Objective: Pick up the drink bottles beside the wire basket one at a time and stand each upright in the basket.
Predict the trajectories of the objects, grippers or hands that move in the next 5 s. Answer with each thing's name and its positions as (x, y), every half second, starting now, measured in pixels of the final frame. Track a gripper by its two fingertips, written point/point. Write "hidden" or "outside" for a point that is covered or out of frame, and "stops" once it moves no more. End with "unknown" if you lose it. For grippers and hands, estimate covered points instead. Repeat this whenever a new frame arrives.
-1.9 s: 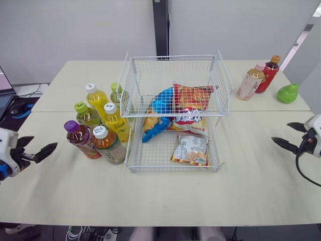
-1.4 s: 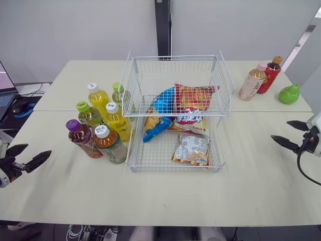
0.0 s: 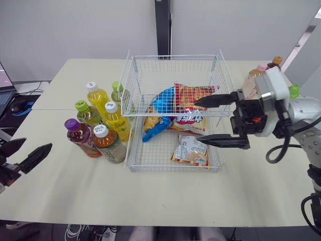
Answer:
purple-capped iced tea bottle: (83, 141) (83, 141) (83, 141) (83, 141) (76, 140) (57, 78) (82, 27) (155, 29) (197, 51) (202, 57) (200, 57)
left gripper: (27, 139)/(52, 144) (50, 113)/(77, 117) (61, 115)/(87, 120) (74, 117)/(87, 120) (69, 116)/(80, 119) outside outside outside (206, 16)/(215, 24) (215, 20)/(227, 31) (170, 0)/(184, 16)
right gripper: (194, 103)/(196, 139) (194, 104)/(198, 140) (194, 103)/(198, 139) (193, 101)/(197, 136) (192, 98)/(196, 134) (200, 91)/(201, 126) (211, 85)/(208, 118) (225, 83)/(214, 112) (238, 81)/(221, 106) stops

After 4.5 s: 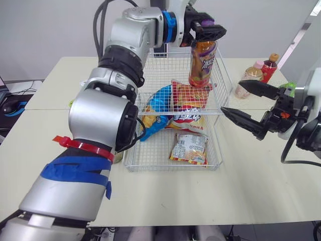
green-capped green tea bottle: (90, 120) hidden hidden (90, 120) (90, 120) (90, 120) (90, 120) (90, 120) (85, 121) (80, 79) (96, 19)
left gripper: (215, 20)/(227, 31) (170, 0)/(184, 16) (80, 53)/(100, 64) (18, 98)/(43, 104) (35, 105)/(59, 110) (52, 112)/(75, 116) (63, 102)/(86, 105) (74, 97)/(92, 100) (78, 99)/(89, 101) (73, 57)/(82, 58) outside
right gripper: (238, 82)/(220, 107) (237, 81)/(221, 108) (212, 86)/(203, 116) (192, 90)/(190, 121) (191, 91)/(189, 122) (190, 92)/(188, 123) (188, 93)/(186, 123) (187, 94)/(184, 124) (187, 93)/(184, 123) (197, 87)/(192, 118) (210, 78)/(202, 111)

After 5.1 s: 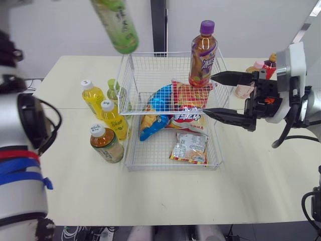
green-capped green tea bottle: (114, 17) (168, 42) (175, 53) stops
white-capped yellow drink bottle: (97, 102) (97, 102) hidden (97, 102) (97, 102) (97, 102) (97, 102) (97, 102) (97, 102) (97, 102) (88, 87)
left gripper: outside (177, 5)/(185, 12) (183, 21)/(192, 28) (156, 6)/(170, 8) (92, 20)/(115, 27) (45, 78)/(71, 86) (47, 100)/(72, 104) (64, 85)/(87, 88) (77, 79)/(95, 82) (87, 80)/(99, 81) (83, 61)/(92, 63)
right gripper: (210, 77)/(202, 110) (221, 75)/(209, 104) (227, 74)/(213, 103) (225, 72)/(211, 102) (213, 75)/(203, 104) (204, 78)/(197, 106) (196, 82)/(190, 111) (187, 87)/(180, 119) (183, 90)/(175, 123) (183, 90)/(174, 123) (187, 89)/(178, 121)

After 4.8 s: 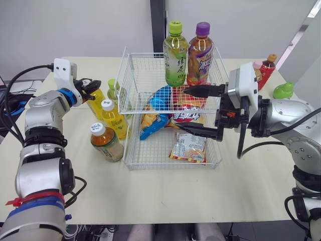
white-capped yellow drink bottle: (97, 101) (74, 65) (86, 35) (131, 32) (143, 50) (146, 52) stops
left gripper: (93, 80)/(101, 81) (69, 33)/(79, 36) (84, 3)/(95, 5) (136, 6)/(145, 9) (149, 18)/(158, 25) (139, 11)/(156, 23) (95, 15)/(114, 29) (58, 61)/(81, 75) (49, 116)/(73, 129) (59, 130)/(83, 140) (74, 124)/(99, 132)
right gripper: (183, 91)/(174, 123) (193, 86)/(184, 117) (200, 83)/(191, 114) (204, 80)/(192, 110) (207, 75)/(193, 104) (208, 78)/(194, 106) (207, 77)/(196, 107) (204, 80)/(198, 113) (193, 94)/(197, 130) (187, 103)/(194, 140) (186, 106)/(194, 144)

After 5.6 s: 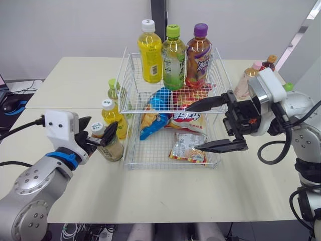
white-capped brown tea bottle: (108, 144) (97, 139) (86, 134) (77, 94) (108, 47) (178, 62) (191, 72) (195, 74) stops
left gripper: (91, 117)/(118, 122) (86, 112)/(107, 117) (81, 106)/(96, 112) (71, 62)/(83, 65) (104, 7)/(115, 10) (191, 25)/(201, 33) (206, 38)/(215, 48) (195, 28)/(205, 45) (149, 35)/(162, 55) (67, 80)/(86, 92) (65, 100)/(88, 107)
right gripper: (185, 109)/(194, 148) (190, 104)/(197, 141) (195, 99)/(200, 135) (203, 92)/(204, 127) (212, 85)/(208, 117) (226, 85)/(218, 114) (230, 90)/(220, 119) (230, 91)/(221, 121) (222, 93)/(214, 124) (201, 95)/(199, 129) (194, 98)/(192, 131)

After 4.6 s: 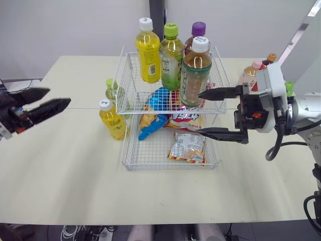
white-capped yellow drink bottle: (115, 122) (115, 122) (115, 122) (114, 122) (112, 124) (92, 96) (81, 54) (121, 62) (160, 70) (167, 72) (166, 72)
left gripper: (50, 89)/(71, 99) (69, 103)/(92, 109) (84, 96)/(109, 102) (98, 96)/(117, 102) (102, 99)/(116, 103) (85, 65)/(96, 68) (75, 15)/(87, 21) (122, 26)/(133, 33) (170, 37)/(179, 45) (151, 28)/(164, 39) (116, 13)/(134, 28)
right gripper: (197, 96)/(196, 131) (194, 99)/(191, 132) (192, 99)/(189, 132) (191, 99)/(188, 131) (190, 99)/(187, 131) (190, 99)/(186, 130) (194, 96)/(189, 127) (207, 90)/(200, 121) (220, 84)/(211, 116) (220, 84)/(212, 116) (217, 86)/(209, 118)

